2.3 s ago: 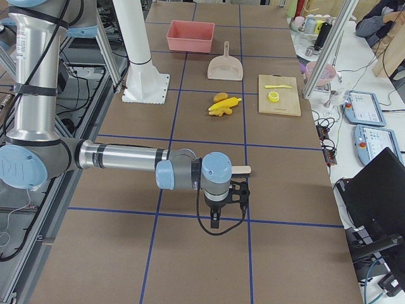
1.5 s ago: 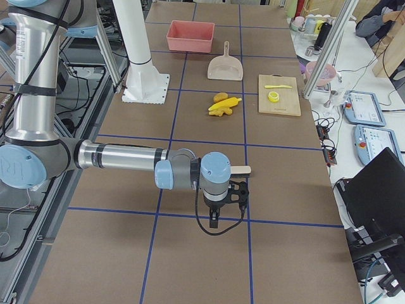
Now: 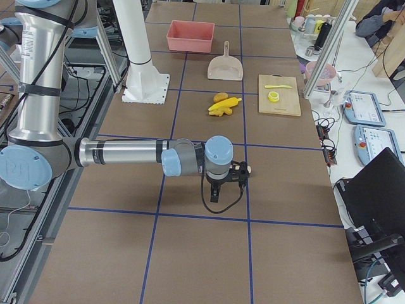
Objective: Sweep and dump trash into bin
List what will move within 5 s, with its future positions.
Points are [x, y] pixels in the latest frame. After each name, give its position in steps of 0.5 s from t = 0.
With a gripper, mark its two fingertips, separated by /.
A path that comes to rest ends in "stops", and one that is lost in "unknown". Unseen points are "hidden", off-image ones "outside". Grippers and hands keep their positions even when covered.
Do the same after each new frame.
beige hand brush: [223, 170] [223, 170] [223, 170] [223, 170] [224, 171] [227, 172] [231, 170] [238, 161] [237, 150] [233, 138] [230, 126]
robot's left gripper: [224, 3]/[222, 7] [224, 3]/[222, 7] [224, 3]/[223, 7] [223, 2]/[222, 6] [222, 0]/[221, 4] outside/[225, 1] outside/[231, 2] [230, 13]/[221, 18] [225, 26]/[213, 31] [230, 36]/[217, 39] [230, 47]/[218, 48]
robot's right gripper: [217, 176]/[215, 197] [213, 159]/[211, 176] [205, 159]/[204, 174] [201, 164]/[200, 178] [200, 169]/[199, 176] [200, 170]/[200, 174] [210, 164]/[209, 168] [214, 157]/[214, 162] [215, 148]/[214, 153] [216, 143]/[216, 148] [206, 125]/[207, 130]

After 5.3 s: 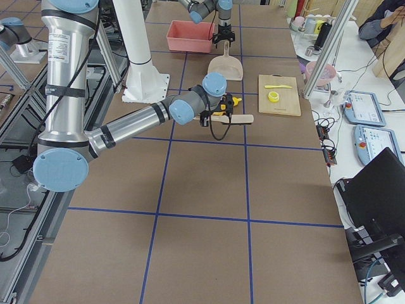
beige hand brush: [228, 119] [225, 115] [222, 112] [220, 114] [218, 115] [218, 113] [216, 113] [215, 112] [214, 111] [212, 109] [211, 108]
beige dustpan: [225, 65] [225, 65] [225, 65] [225, 65] [226, 65] [229, 65] [234, 72] [228, 77] [223, 82] stops
robot's left gripper: [229, 50]/[216, 51] [229, 55]/[217, 56] [230, 58]/[218, 59] [226, 60]/[219, 60] [224, 59]/[220, 59] [228, 59]/[224, 60] [232, 64]/[227, 64] [227, 71]/[222, 71] [224, 74]/[220, 73] stops
robot's right gripper: [201, 117]/[202, 122] [200, 113]/[201, 119] [198, 112]/[198, 117] [197, 114]/[197, 119] [195, 113]/[195, 117] [195, 110]/[195, 115] [194, 109]/[194, 114] [192, 107]/[192, 112] [191, 106]/[191, 110] [189, 106]/[188, 111] [188, 104]/[187, 109]

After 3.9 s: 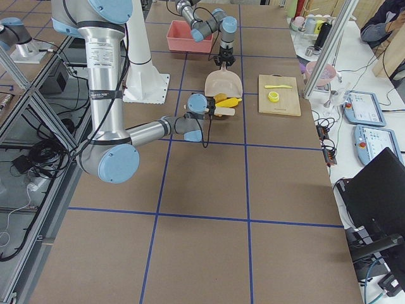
beige hand brush: [214, 111] [213, 109] [211, 108] [211, 102] [211, 93] [214, 87] [216, 83] [218, 92] [220, 100] [224, 100] [220, 95]
yellow toy corn: [226, 103] [226, 102] [226, 102] [227, 98] [228, 92] [228, 90] [228, 89] stops
brown toy potato: [220, 98] [219, 97] [218, 96] [218, 92] [220, 85] [221, 81] [222, 78] stops
tan toy ginger root: [220, 111] [220, 111] [221, 110] [221, 106] [223, 99] [223, 98] [223, 97] [223, 96] stops
robot's right gripper: [192, 106]/[191, 110] [189, 106]/[189, 111] [188, 105]/[187, 109] [187, 99]/[187, 103] [189, 88]/[189, 93] [191, 80]/[191, 84] [194, 77]/[194, 82] [196, 92]/[196, 97] [200, 100]/[201, 105] [203, 98]/[203, 102] [198, 93]/[198, 97]

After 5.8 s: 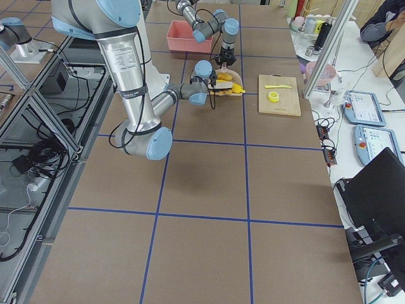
beige hand brush: [214, 86] [218, 86] [223, 86] [234, 98] [245, 119] [240, 138] [242, 145] [260, 125] [252, 149] [234, 168] [219, 181]
beige dustpan: [225, 81] [225, 81] [226, 82] [229, 78] [232, 69] [232, 51] [228, 37] [218, 28] [209, 21] [206, 18] [203, 16]
yellow toy corn: [230, 87] [230, 88] [231, 89] [234, 84] [238, 73] [237, 55] [233, 39] [223, 31] [213, 24] [210, 21] [207, 19]
brown toy potato: [224, 77] [225, 78] [227, 79] [229, 75] [232, 66] [231, 48] [227, 33] [216, 25] [209, 17] [206, 15] [203, 13]
tan toy ginger root: [221, 92] [222, 92] [223, 91] [225, 86] [227, 76] [227, 58] [223, 44] [213, 35] [204, 28] [200, 25] [198, 23]
robot's left gripper: [225, 72]/[221, 72] [225, 73]/[221, 73] [226, 74]/[221, 73] [228, 75]/[223, 74] [233, 65]/[228, 65] [234, 43]/[230, 44] [224, 31]/[219, 32] [213, 22]/[209, 22] [207, 16]/[203, 17] [206, 14]/[201, 15] [204, 14]/[200, 14]
robot's right gripper: [191, 84]/[192, 88] [190, 79]/[190, 84] [196, 78]/[196, 83] [207, 91]/[208, 96] [220, 116]/[220, 121] [211, 143]/[211, 149] [217, 141]/[217, 147] [235, 124]/[236, 129] [229, 149]/[230, 153] [204, 173]/[205, 178] [191, 175]/[191, 180]

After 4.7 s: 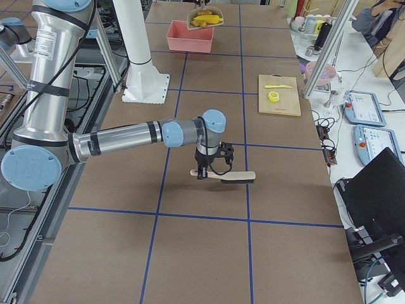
beige hand brush: [225, 177] [213, 184] [209, 190] [210, 195] [210, 199] [213, 199] stops
beige dustpan: [204, 16] [203, 16] [200, 15] [198, 15] [195, 15] [192, 13] [188, 12] [184, 11] [182, 10] [182, 9] [186, 8]
yellow toy corn: [208, 20] [205, 19] [203, 18] [200, 18] [197, 18] [193, 18] [189, 17] [191, 31] [191, 37] stops
brown toy potato: [204, 14] [202, 13] [200, 13] [197, 13] [194, 13] [190, 11] [186, 9] [191, 18] [193, 26] [194, 33] [194, 34]
tan toy ginger root: [199, 23] [197, 22] [194, 22] [192, 22] [189, 22] [186, 21] [184, 20] [186, 33] hidden hidden hidden
robot's left gripper: [205, 14]/[200, 15] [203, 14]/[199, 14] [201, 14]/[197, 15] [198, 13]/[194, 14] [194, 12]/[190, 13] [188, 9]/[184, 10] [183, 6]/[179, 6] [179, 3]/[175, 3] stops
robot's right gripper: [197, 174]/[197, 179] [186, 177]/[186, 183] [180, 182]/[179, 187] [179, 187]/[179, 192] [184, 194]/[184, 200] [189, 195]/[189, 200] [192, 195]/[192, 201] [193, 195]/[192, 201] [193, 190]/[193, 205] [197, 186]/[197, 204] [208, 190]/[211, 208]

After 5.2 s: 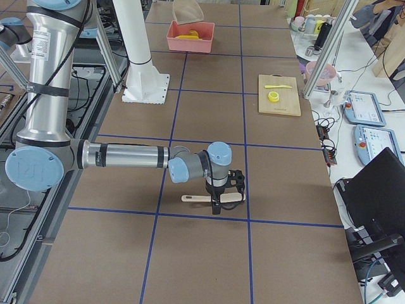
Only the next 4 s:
beige dustpan: [187, 8] [199, 7] [214, 7] [234, 10] [234, 19] [230, 32] [221, 51] [214, 64] [211, 71]
robot's left gripper: [179, 1]/[176, 1] [184, 1]/[181, 2] [198, 3]/[195, 4] [220, 7]/[217, 9] [224, 17]/[220, 18] [223, 30]/[218, 30] [221, 49]/[217, 49] [216, 60]/[212, 59] [214, 64]/[209, 64]
robot's right gripper: [213, 194]/[215, 213] [225, 202]/[225, 223] [231, 197]/[230, 218] [236, 193]/[235, 214] [235, 194]/[235, 215] [235, 193]/[235, 214] [234, 196]/[234, 217] stops

